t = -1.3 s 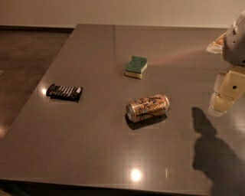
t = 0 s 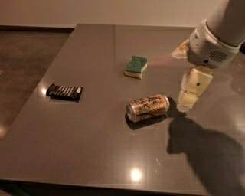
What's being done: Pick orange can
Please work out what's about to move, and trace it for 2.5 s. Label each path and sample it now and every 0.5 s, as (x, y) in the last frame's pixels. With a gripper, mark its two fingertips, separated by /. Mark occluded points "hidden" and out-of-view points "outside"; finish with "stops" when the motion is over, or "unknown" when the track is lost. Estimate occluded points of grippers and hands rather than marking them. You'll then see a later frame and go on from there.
robot gripper: (182, 109)/(173, 55) (168, 117)/(156, 64) (162, 124)/(146, 72) (157, 127)/(141, 81) (151, 121)/(140, 89) (148, 114)/(141, 94)

